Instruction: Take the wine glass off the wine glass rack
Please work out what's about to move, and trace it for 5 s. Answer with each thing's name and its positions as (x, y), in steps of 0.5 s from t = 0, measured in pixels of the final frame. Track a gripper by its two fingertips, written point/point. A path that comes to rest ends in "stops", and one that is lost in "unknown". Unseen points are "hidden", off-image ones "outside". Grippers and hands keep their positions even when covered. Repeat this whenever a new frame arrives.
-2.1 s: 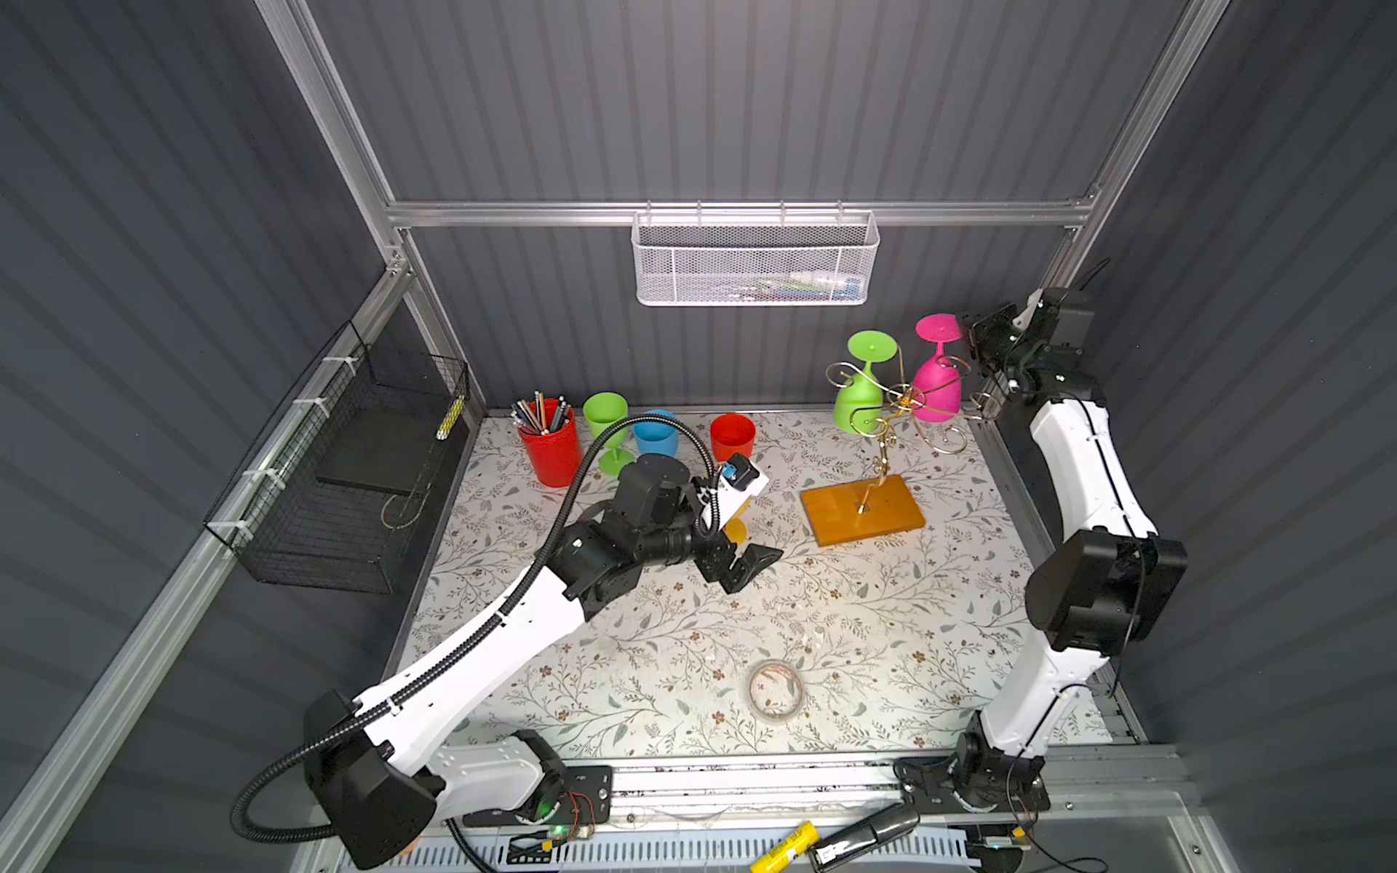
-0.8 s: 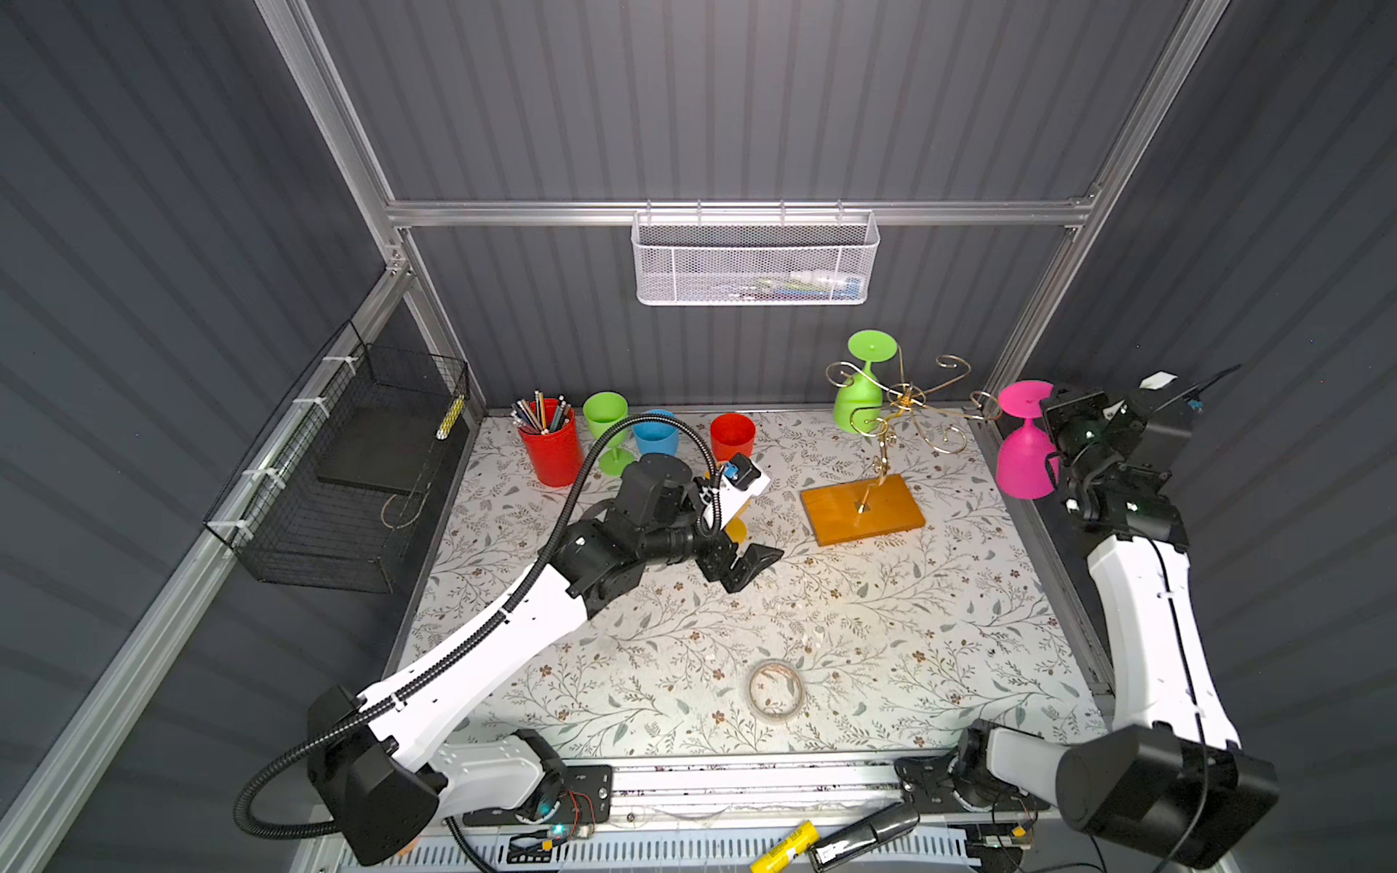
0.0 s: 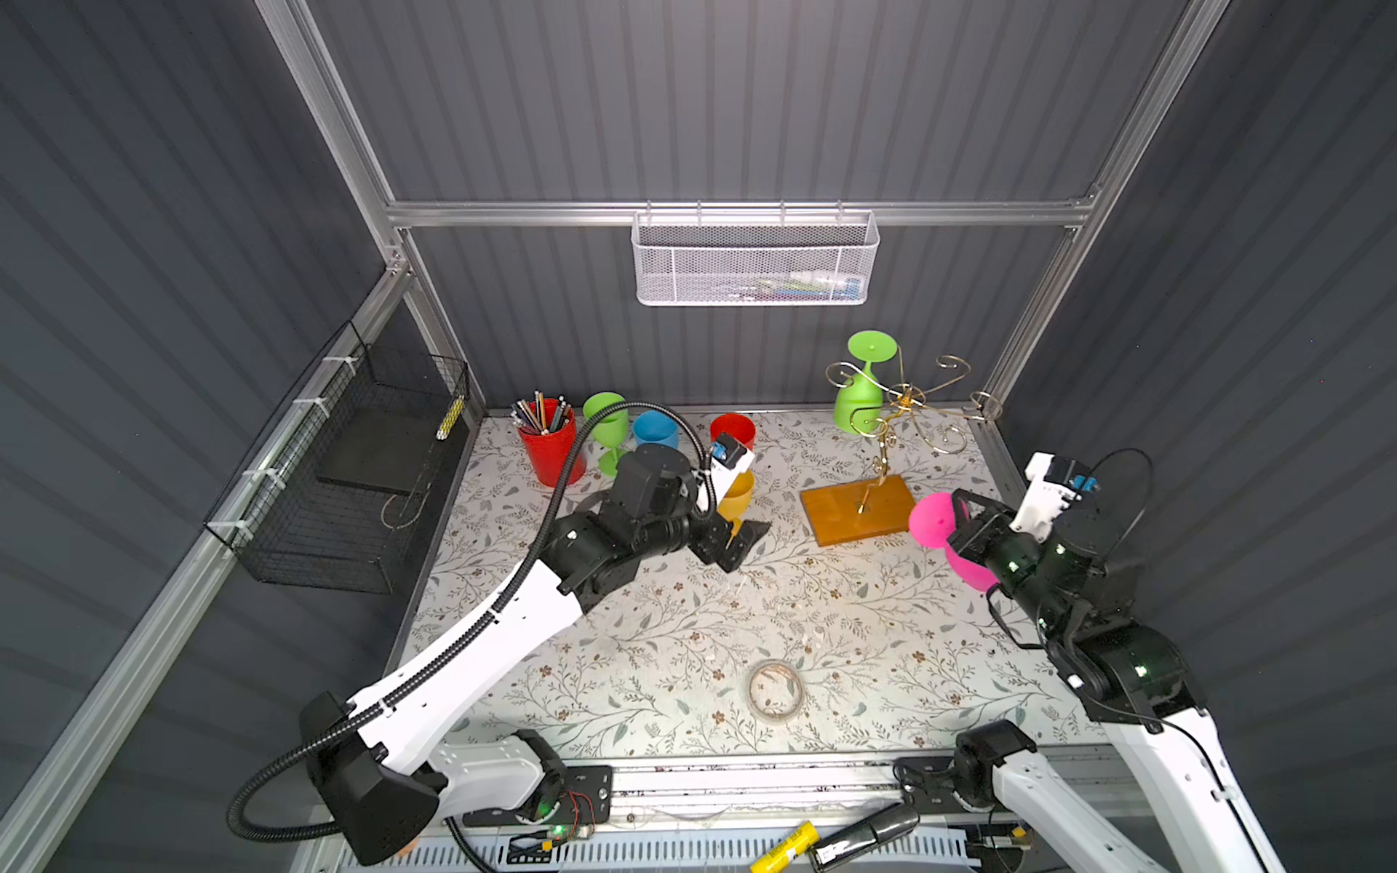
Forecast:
pink wine glass: (956, 543) (846, 566) (793, 562) (779, 545) (766, 527) (760, 510) (767, 515) stops
robot's left gripper: (718, 484)/(766, 526) (648, 493)/(712, 502) (610, 536)/(672, 512) (617, 561)/(673, 529) (629, 554)/(684, 541) (668, 528)/(711, 549) (675, 510)/(713, 541) (705, 504)/(733, 542) (720, 497)/(735, 524) (728, 491)/(736, 507) (731, 492)/(733, 495)
robot's right gripper: (955, 493)/(956, 494) (818, 524)/(820, 523) (745, 547)/(747, 546) (734, 542)/(735, 540) (725, 531)/(726, 530) (741, 464)/(743, 464) (737, 468)/(739, 468) (748, 462)/(750, 463) stops

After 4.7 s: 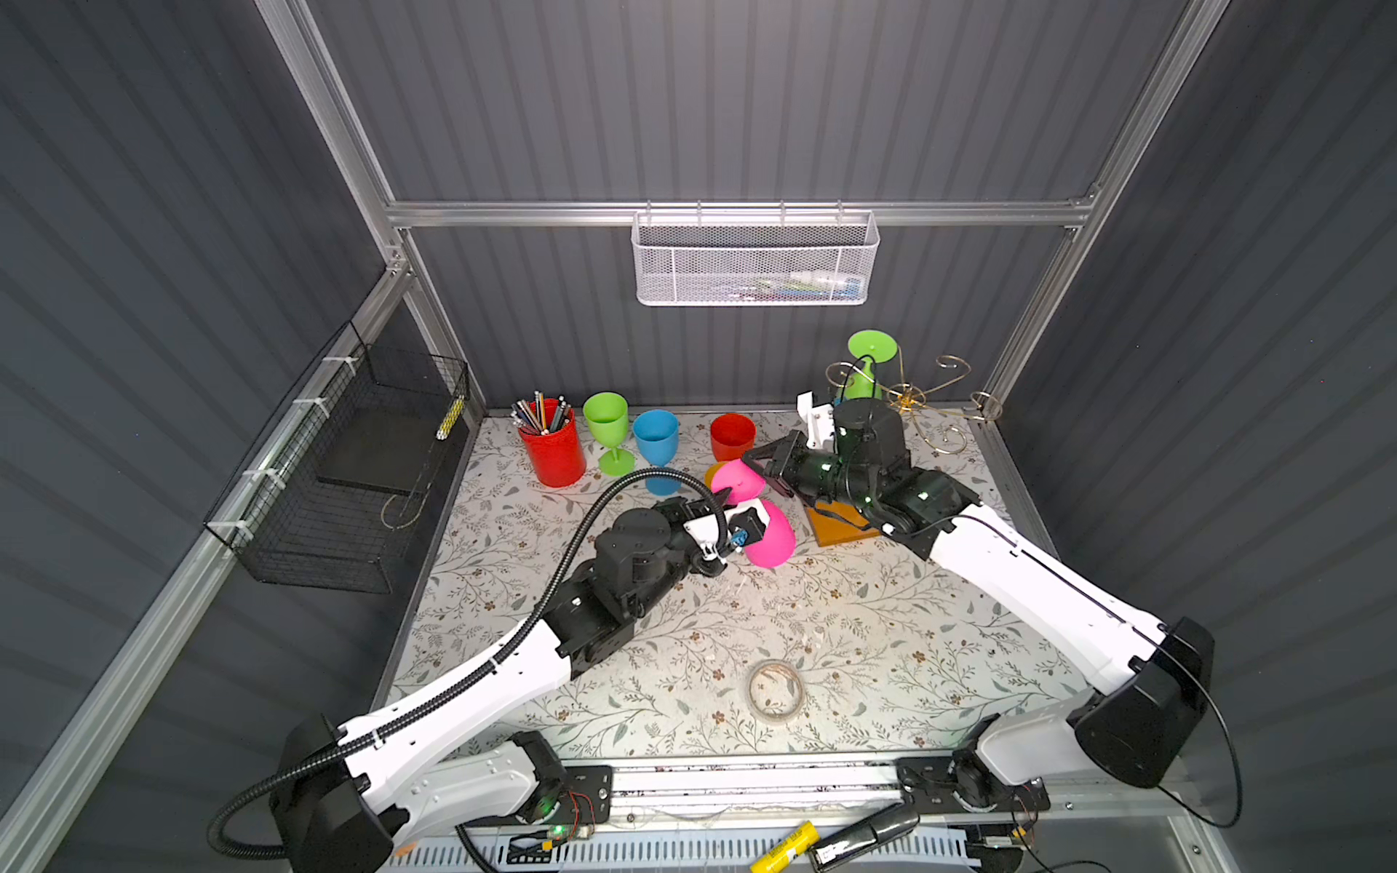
pink wine glass: (760, 519) (778, 523) (779, 516) (760, 513) (743, 510) (735, 499) (733, 489) (729, 489) (718, 498) (699, 507) (680, 515)
robot's left gripper: (728, 489)/(734, 499) (730, 491)/(732, 493) (717, 481)/(719, 483) (683, 500)/(685, 501) (662, 522)/(664, 522) (680, 522)/(682, 522) (666, 512)/(668, 511) (669, 509)/(670, 509) (663, 511)/(665, 510) (608, 521)/(653, 506) (532, 479)/(582, 450)
robot's right gripper: (743, 457)/(744, 459) (741, 451)/(748, 459) (750, 436)/(764, 451) (793, 423)/(814, 431) (782, 473)/(808, 467) (766, 496)/(790, 483) (762, 504)/(787, 488) (735, 505)/(758, 489) (727, 509)/(729, 507) (707, 518)/(708, 517) (678, 524)/(680, 523)

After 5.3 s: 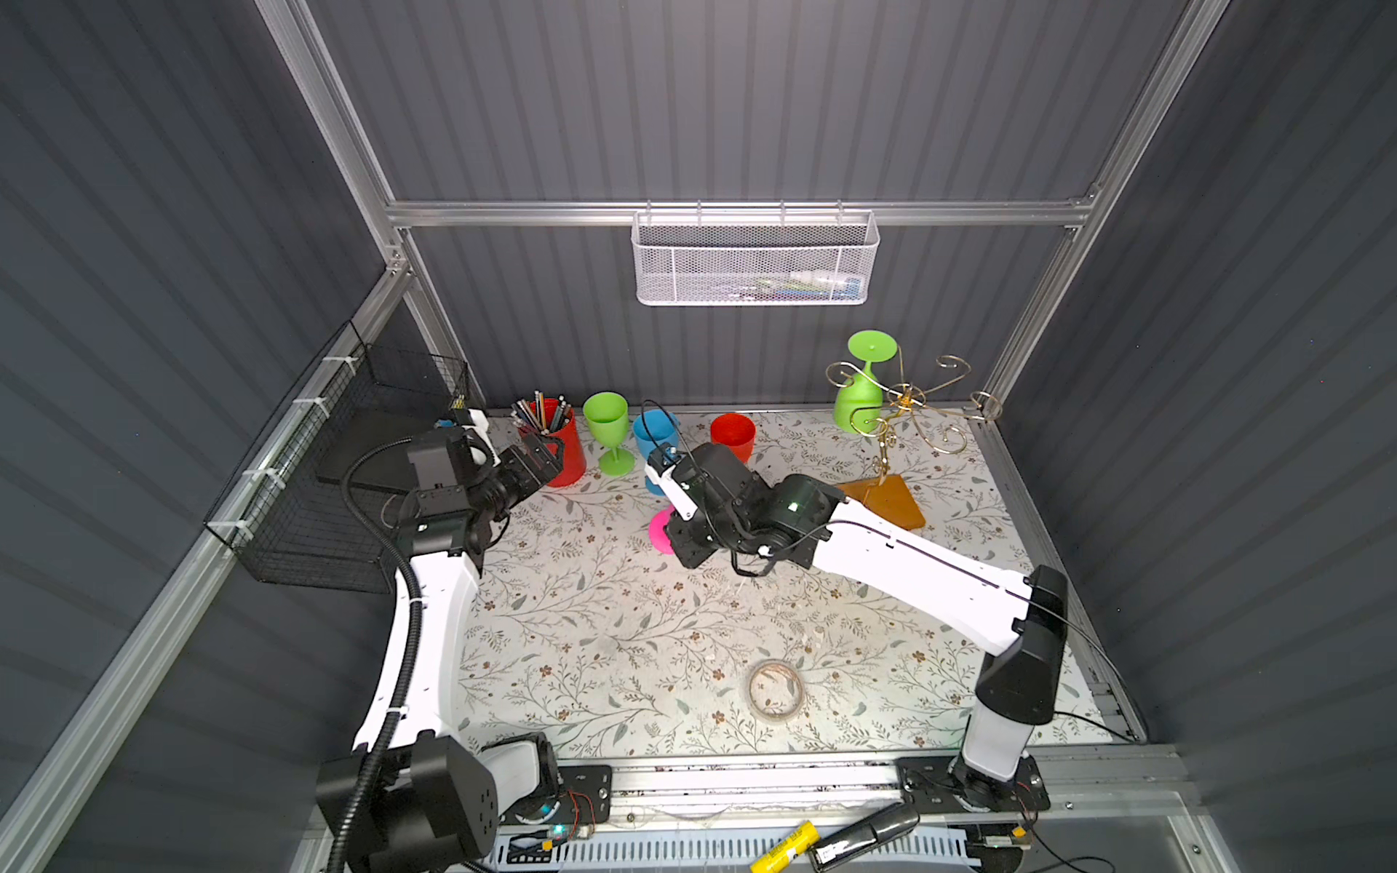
robot's left gripper: (521, 474)/(562, 443) (524, 484)/(564, 455) (526, 488)/(565, 460) (527, 487)/(566, 460) (528, 488)/(568, 461) (528, 489)/(568, 461) (527, 486)/(566, 460) (525, 485)/(565, 460) (543, 476)/(587, 459) (601, 478)/(647, 475) (665, 443)/(717, 459)
robot's right gripper: (670, 528)/(672, 527) (659, 535)/(660, 533) (654, 538)/(656, 537) (656, 529)/(657, 528) (650, 529)/(656, 524) (641, 527)/(661, 510) (640, 520)/(672, 492) (656, 503)/(696, 470) (720, 448)/(768, 420) (837, 391)/(885, 389) (909, 361)/(940, 383)

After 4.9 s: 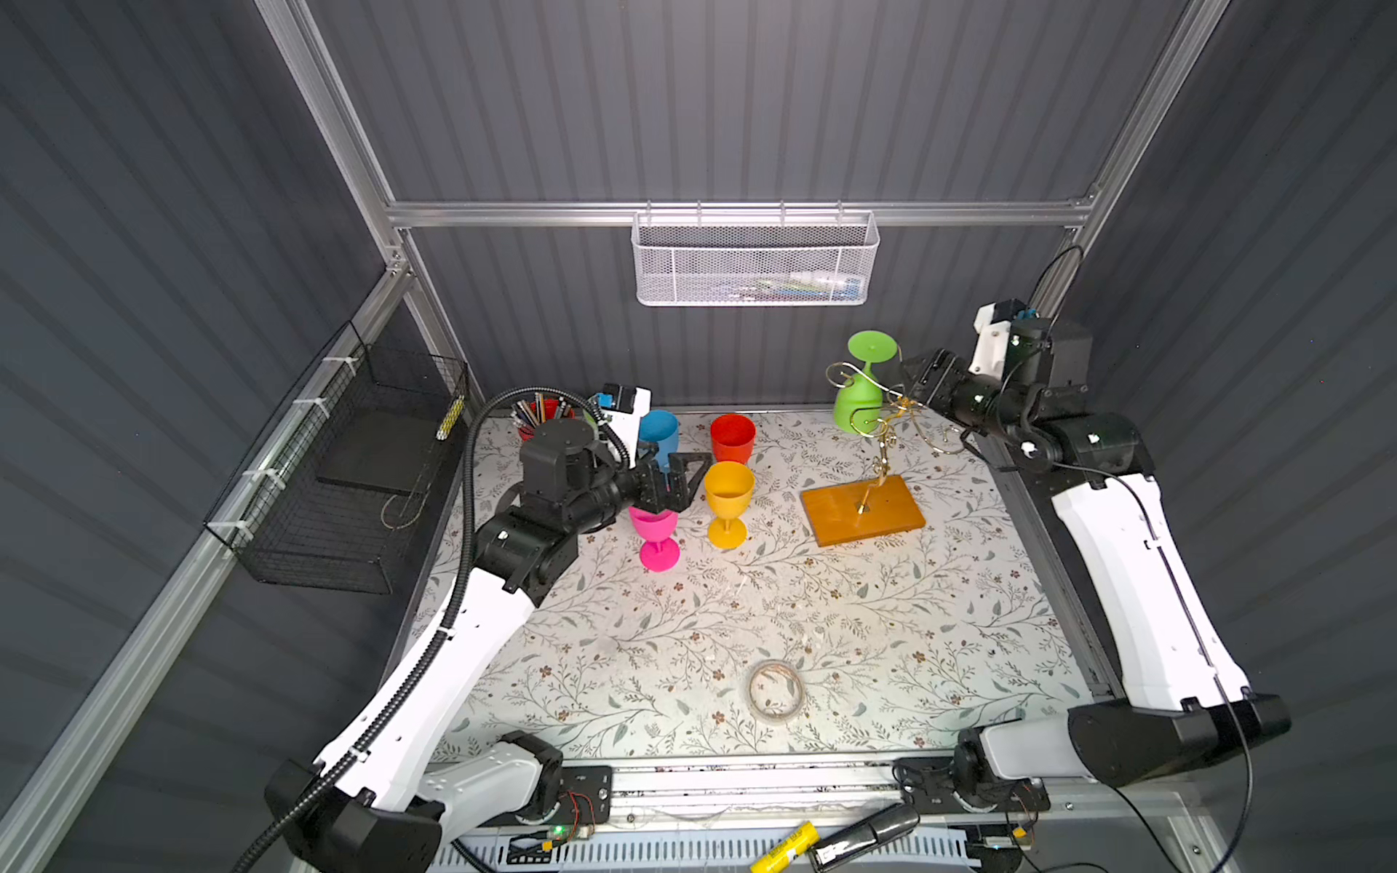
robot's left gripper: (658, 446)/(708, 458) (690, 470)/(736, 503) (703, 479)/(745, 517) stops
robot's right gripper: (900, 366)/(934, 384) (914, 342)/(931, 366) (893, 342)/(903, 362) (891, 332)/(899, 350) (885, 336)/(892, 353) (881, 337)/(887, 352) (881, 337)/(883, 345) (886, 337)/(886, 339) (892, 331)/(892, 333) (900, 326)/(900, 328) (913, 320)/(913, 321)

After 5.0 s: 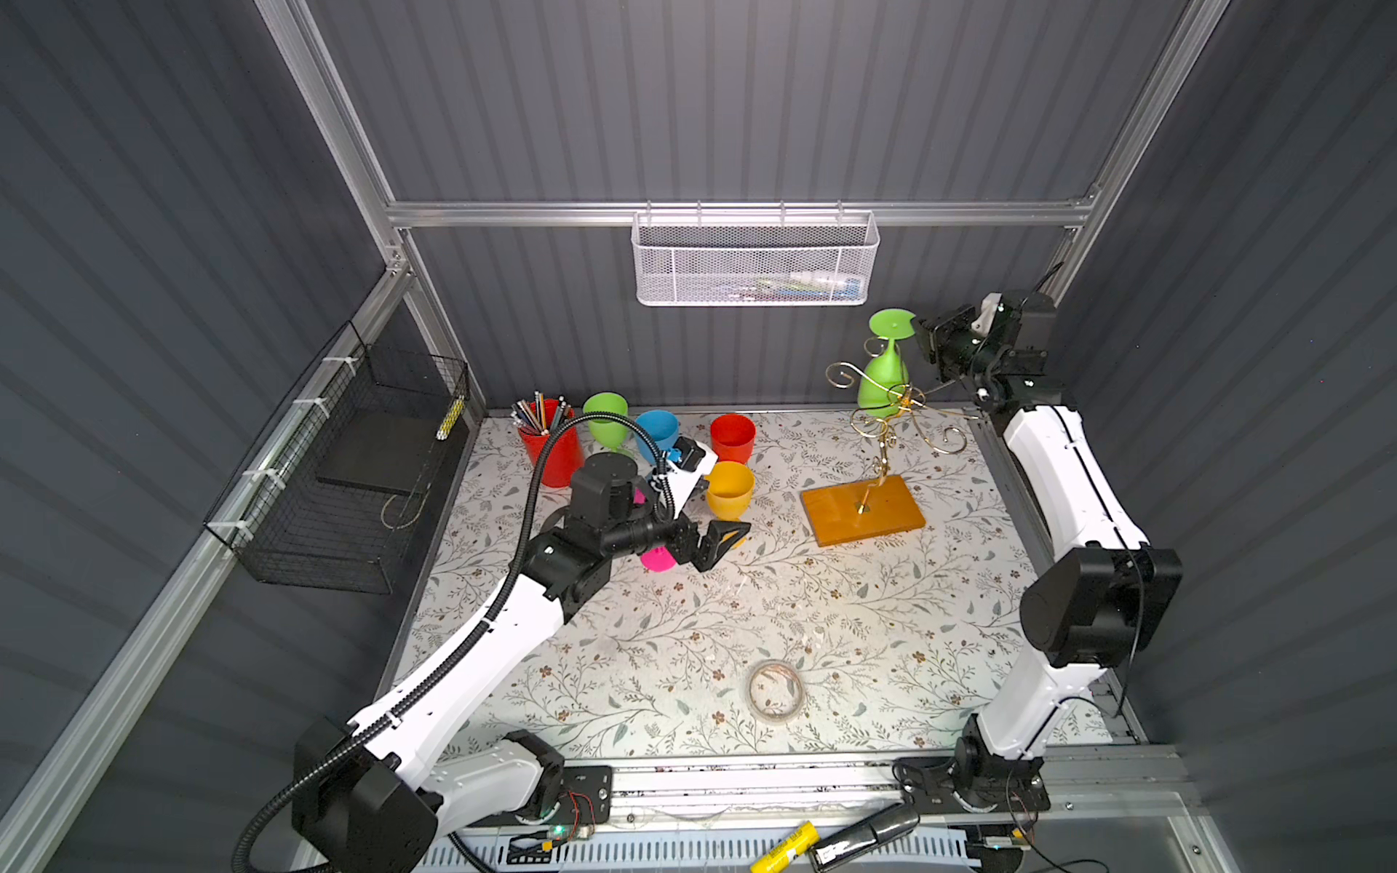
green wine glass: (884, 369) (888, 376) (867, 384) (848, 378) (818, 366) (777, 390) (767, 464) (801, 493) (806, 511) (796, 511) (791, 512)
robot's left gripper: (710, 486)/(749, 527) (710, 486)/(749, 527) (710, 486)/(749, 527) (709, 486)/(748, 527) (706, 486)/(746, 527) (686, 479)/(732, 518) (672, 479)/(712, 518) (710, 496)/(740, 541) (739, 493)/(762, 529) (762, 502)/(776, 530) (770, 496)/(776, 506)
robot's right gripper: (913, 320)/(913, 321) (918, 330)/(918, 332) (890, 335)/(891, 336) (865, 327)/(866, 328) (830, 310)/(830, 312) (777, 338)/(778, 339) (758, 433)/(759, 434) (794, 452)/(796, 452) (790, 469)/(791, 469) stops

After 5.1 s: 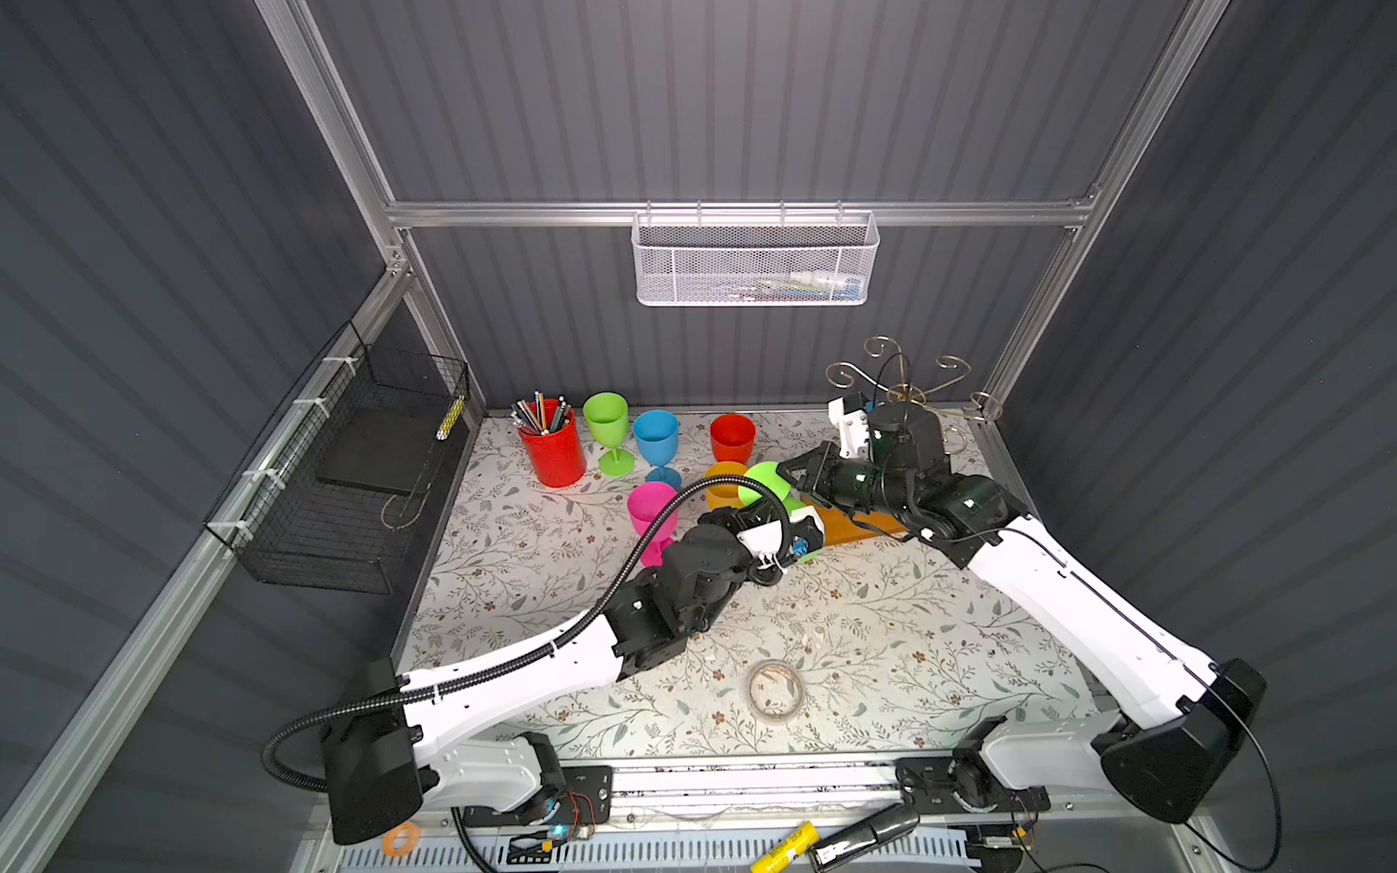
green wine glass: (790, 513) (792, 519) (795, 532) (785, 539) (765, 526) (746, 503) (726, 480) (724, 478) (732, 497) (730, 545) (718, 570)
robot's left gripper: (771, 496)/(776, 504) (770, 495)/(773, 498) (767, 496)/(768, 498) (740, 509)/(742, 510) (658, 492)/(661, 492) (637, 479)/(639, 478) (648, 475)/(650, 475) (640, 475)/(653, 473) (606, 484)/(653, 479) (570, 488)/(627, 478) (552, 504)/(607, 488)
robot's right gripper: (779, 469)/(780, 470) (780, 469)/(781, 470) (776, 463)/(786, 471) (858, 431)/(882, 444) (824, 478)/(852, 479) (771, 484)/(798, 483) (745, 468)/(756, 468) (747, 462)/(748, 462) (772, 492)/(773, 492) (759, 535)/(761, 534) (737, 551)/(738, 550)

